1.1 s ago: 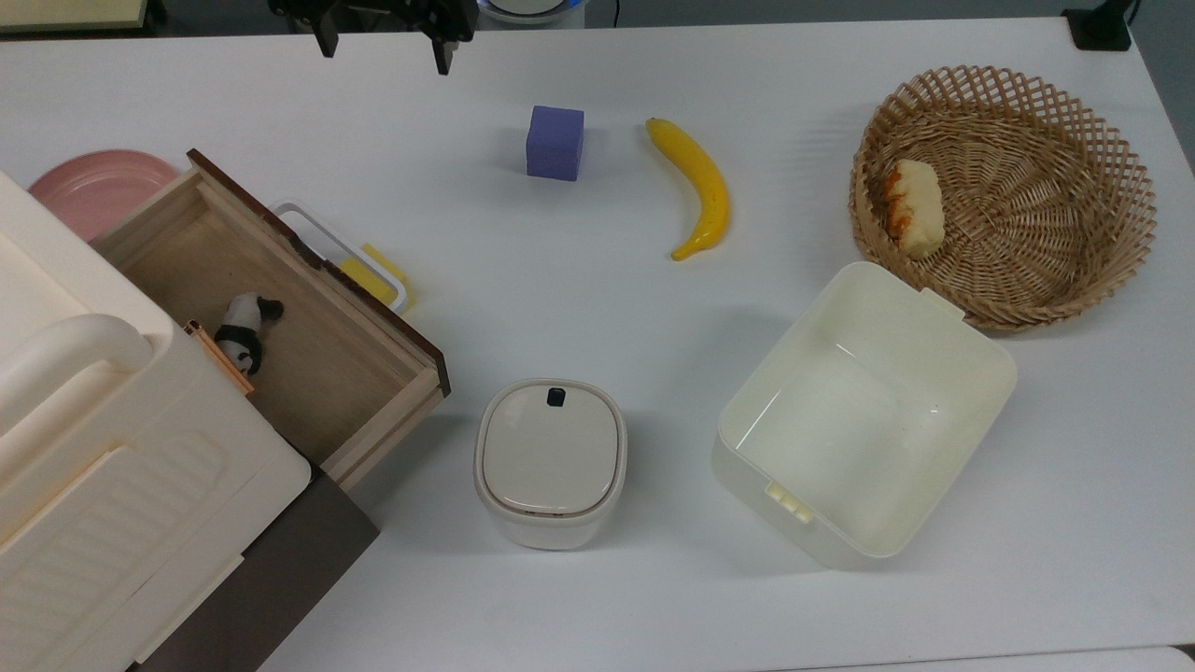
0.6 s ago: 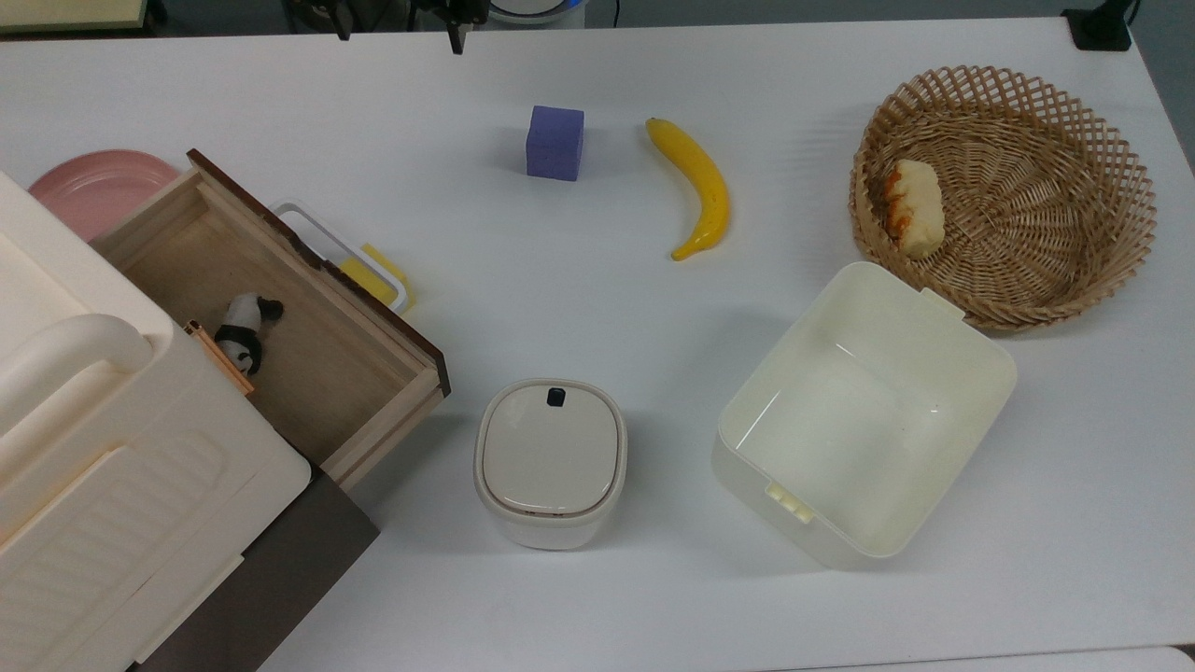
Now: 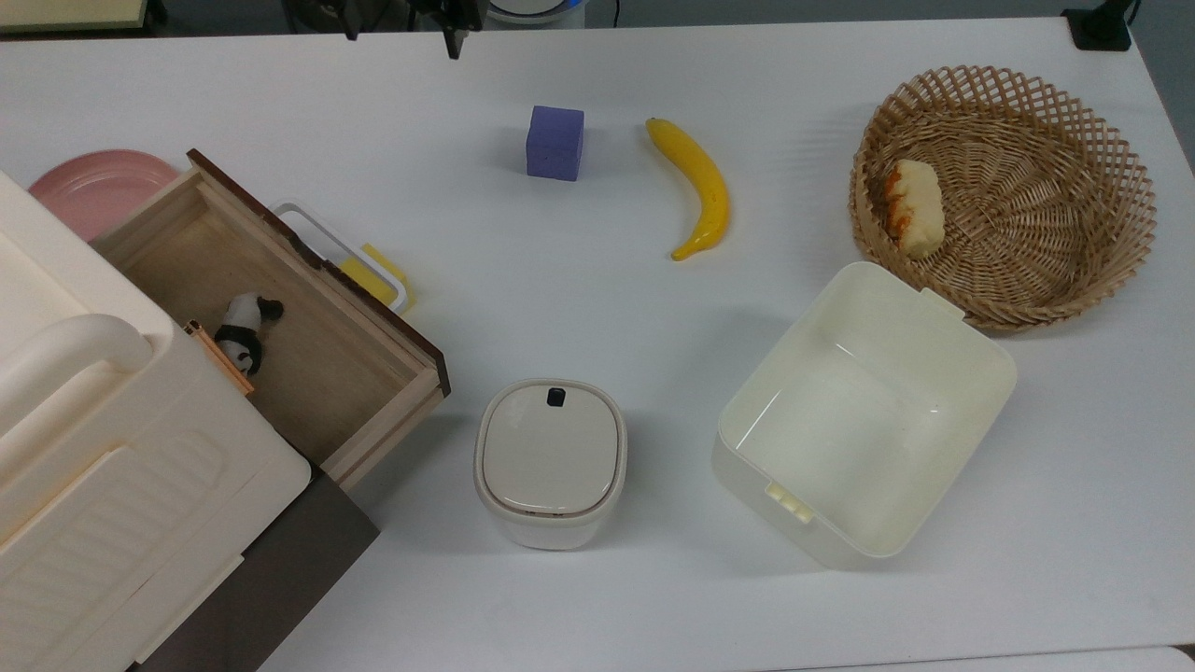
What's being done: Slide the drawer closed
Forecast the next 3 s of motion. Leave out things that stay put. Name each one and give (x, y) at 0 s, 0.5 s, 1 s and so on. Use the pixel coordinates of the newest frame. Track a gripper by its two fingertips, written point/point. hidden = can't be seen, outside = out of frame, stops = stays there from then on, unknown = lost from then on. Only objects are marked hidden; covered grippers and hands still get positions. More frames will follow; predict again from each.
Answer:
wooden drawer with white handle: (243, 343) (243, 343) (243, 343) (229, 354) (160, 406) (123, 441) (123, 441)
black robot gripper: (353, 39)/(454, 58) (440, 85)/(467, 100) (467, 204)/(486, 206) (385, 283)/(399, 287) (283, 312)/(294, 317) (225, 332)/(233, 337) (224, 330)/(232, 334)

